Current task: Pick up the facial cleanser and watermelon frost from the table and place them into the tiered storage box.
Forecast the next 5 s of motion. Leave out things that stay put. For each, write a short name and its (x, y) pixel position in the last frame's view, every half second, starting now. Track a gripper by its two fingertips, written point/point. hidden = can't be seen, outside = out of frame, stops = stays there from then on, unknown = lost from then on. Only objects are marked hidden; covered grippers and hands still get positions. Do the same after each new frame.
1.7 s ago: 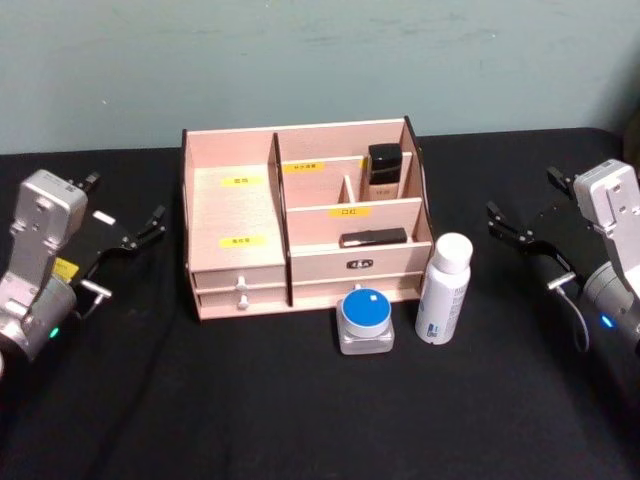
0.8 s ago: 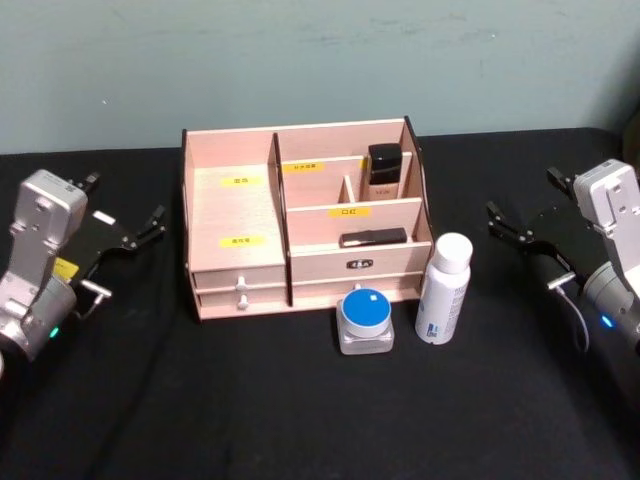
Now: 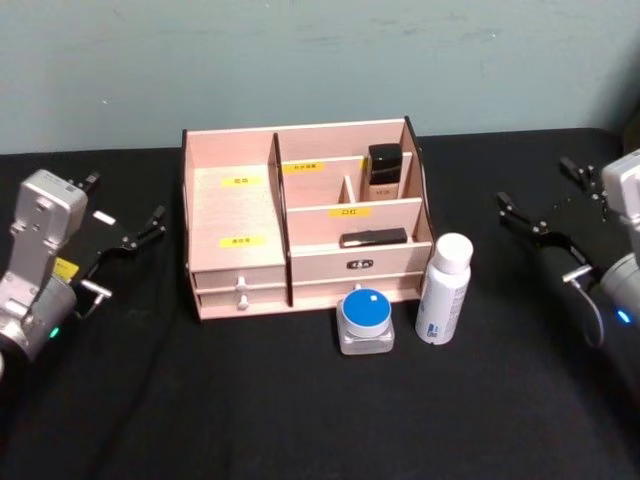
robot's right gripper: (505, 198)/(565, 166) (513, 190)/(578, 148) (496, 262)/(554, 219) (469, 311)/(519, 270) (448, 306)/(495, 269) (430, 296)/(476, 259) (419, 287)/(464, 251) (415, 287)/(459, 251) (424, 279)/(451, 257) (424, 278)/(451, 257) (425, 271)/(453, 250)

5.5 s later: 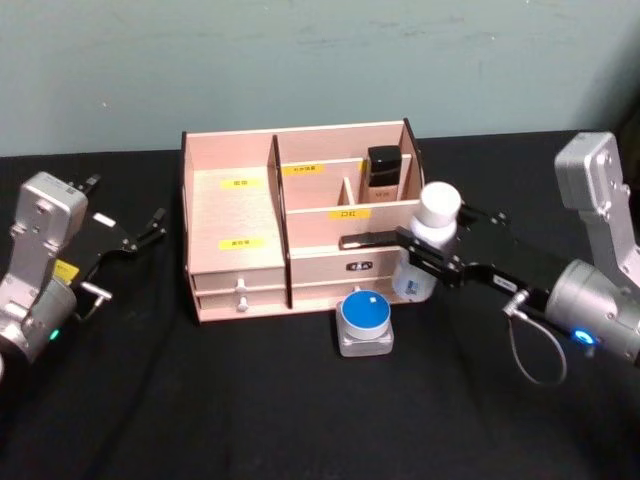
white bottle: (426, 242) (368, 183) (334, 154) (323, 145) (320, 146) (318, 157) (316, 168) (315, 174) (309, 175) stops
robot's right gripper: (402, 232)/(430, 206) (345, 174)/(373, 146) (308, 141)/(336, 114) (299, 135)/(327, 111) (296, 135)/(324, 111) (298, 143)/(326, 119) (296, 159)/(322, 137) (294, 169)/(320, 146) (292, 170)/(321, 144) (287, 174)/(329, 136) (315, 159)/(361, 115)

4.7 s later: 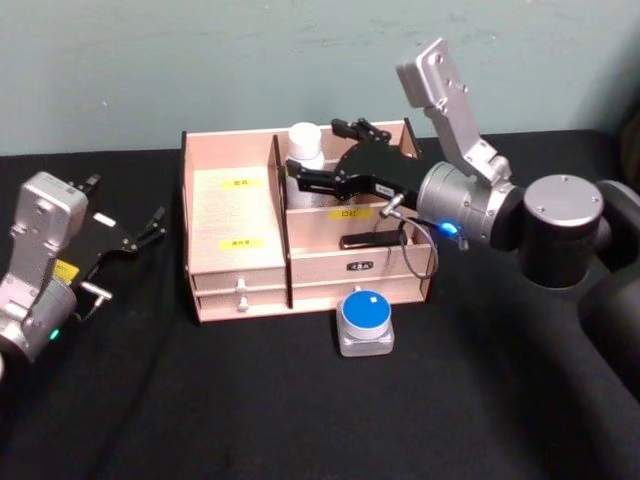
robot's right gripper: (293, 166)/(336, 127) (337, 181)/(386, 134) (370, 288)/(421, 239) (367, 359)/(415, 314) (369, 354)/(415, 313) (356, 350)/(401, 307) (350, 344)/(395, 301) (347, 333)/(392, 290) (340, 336)/(383, 293) (343, 332)/(379, 296) (345, 329)/(377, 298)

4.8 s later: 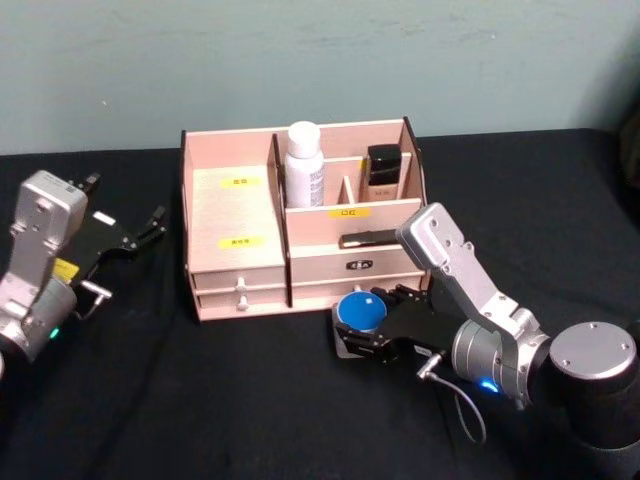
clear jar with blue lid: (361, 325) (356, 320) (333, 307) (279, 281) (244, 253) (241, 218) (240, 207) stops
robot's right gripper: (345, 329)/(377, 298) (346, 329)/(377, 298) (328, 310)/(359, 275) (259, 291)/(289, 249) (224, 254)/(256, 214) (227, 220)/(258, 184) (226, 209)/(257, 175) (222, 205)/(254, 172) (225, 207)/(257, 175) (221, 210)/(265, 166) (223, 178)/(271, 132)

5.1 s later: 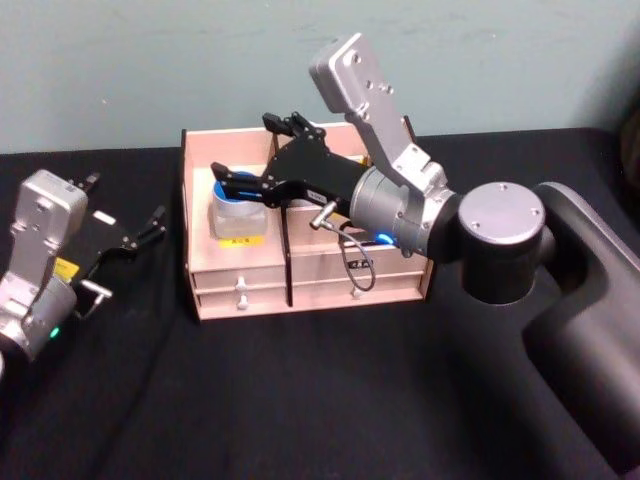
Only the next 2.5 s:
robot's right gripper: (221, 173)/(269, 125) (254, 124)/(310, 73) (443, 87)/(516, 48) (494, 147)/(562, 121) (481, 178)/(542, 153) (480, 180)/(540, 155)

